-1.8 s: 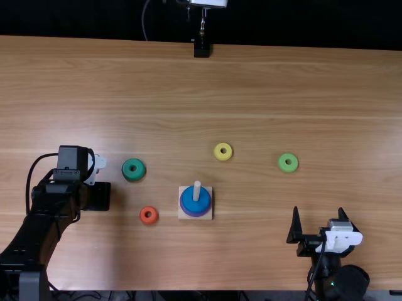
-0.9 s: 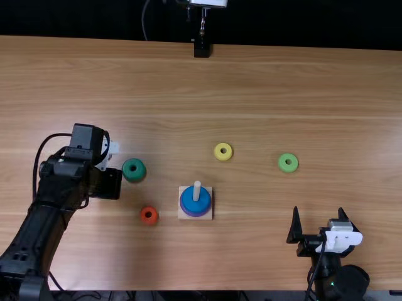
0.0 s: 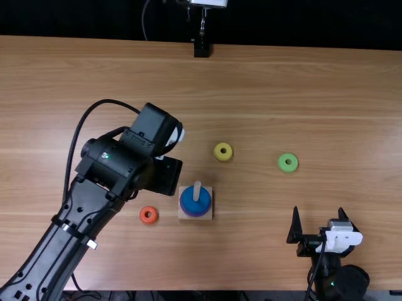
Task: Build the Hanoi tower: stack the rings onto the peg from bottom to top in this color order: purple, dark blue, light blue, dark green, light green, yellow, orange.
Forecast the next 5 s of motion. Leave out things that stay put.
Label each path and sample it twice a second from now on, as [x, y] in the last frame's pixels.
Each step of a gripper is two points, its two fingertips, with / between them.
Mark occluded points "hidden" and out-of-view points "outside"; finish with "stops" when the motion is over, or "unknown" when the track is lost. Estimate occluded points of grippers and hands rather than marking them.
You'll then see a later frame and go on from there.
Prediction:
robot's left gripper: [143, 168]/[173, 176] [172, 176]/[201, 185] [181, 174]/[210, 184] [182, 175]/[211, 184] [183, 175]/[211, 184] [186, 178]/[214, 188] [184, 178]/[216, 189] [171, 169]/[211, 177] [129, 138]/[170, 138] [108, 152]/[145, 160] [107, 155]/[142, 167]

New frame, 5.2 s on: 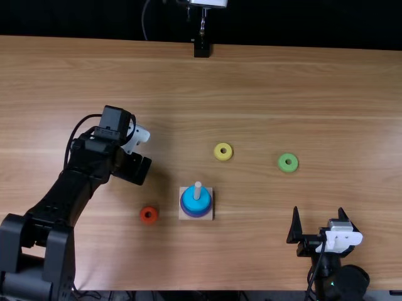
robot's left gripper: [109, 159]/[143, 171] [113, 162]/[146, 176] [116, 162]/[149, 175] [127, 156]/[143, 162] [122, 158]/[147, 166] [117, 164]/[148, 175] [120, 166]/[144, 174] [120, 167]/[142, 172] [123, 158]/[147, 165] [153, 155]/[180, 162] [171, 169]/[199, 176]

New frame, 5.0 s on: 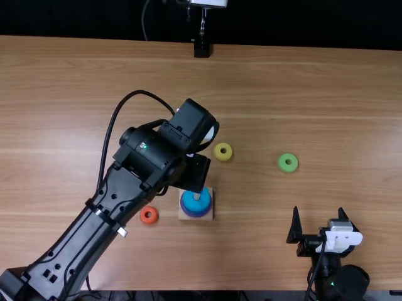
robot's left gripper: [171, 169]/[199, 176] [179, 174]/[206, 182] [182, 177]/[209, 184] [181, 180]/[208, 187] [185, 183]/[212, 191] [186, 183]/[212, 191] [183, 187]/[219, 197] [170, 171]/[210, 177] [108, 99]/[151, 98] [76, 170]/[115, 167] [80, 199]/[116, 201]

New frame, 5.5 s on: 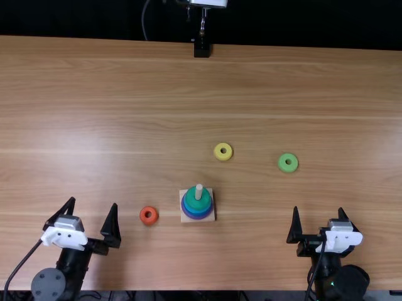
robot's right gripper: [296, 206]/[339, 207] [296, 206]/[339, 207] [296, 206]/[339, 207] [296, 206]/[339, 207] [299, 203]/[342, 204] [312, 197]/[353, 200] [321, 182]/[370, 184] [317, 145]/[364, 147] [303, 132]/[346, 134] [283, 139]/[321, 139] [274, 146]/[309, 145]

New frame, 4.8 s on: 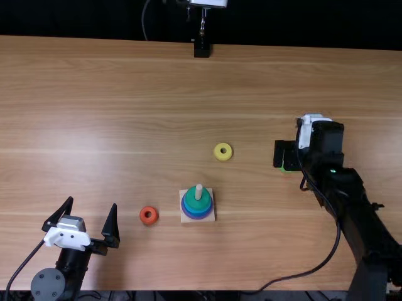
light green ring: [288, 162] [288, 162] hidden hidden hidden hidden hidden hidden hidden [208, 179] [202, 183]
robot's right gripper: [276, 144]/[312, 143] [272, 150]/[306, 149] [270, 157]/[305, 156] [269, 158]/[303, 157] [276, 157]/[295, 157] [275, 163]/[295, 160] [250, 166]/[270, 157] [226, 171]/[245, 158] [205, 175]/[225, 160] [190, 186]/[209, 170] [188, 187]/[208, 171]

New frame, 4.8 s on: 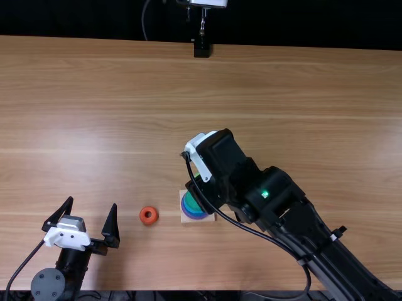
light green ring: [202, 183] [202, 183] [200, 184] [199, 185] hidden hidden hidden [198, 196] stops
robot's right gripper: [188, 187]/[208, 172] [188, 187]/[207, 171] [185, 189]/[205, 173] [185, 189]/[204, 173] [185, 189]/[204, 173] [183, 190]/[202, 174] [180, 192]/[204, 171] [172, 161]/[206, 141] [203, 135]/[241, 126] [200, 146]/[234, 137] [205, 150]/[239, 142]

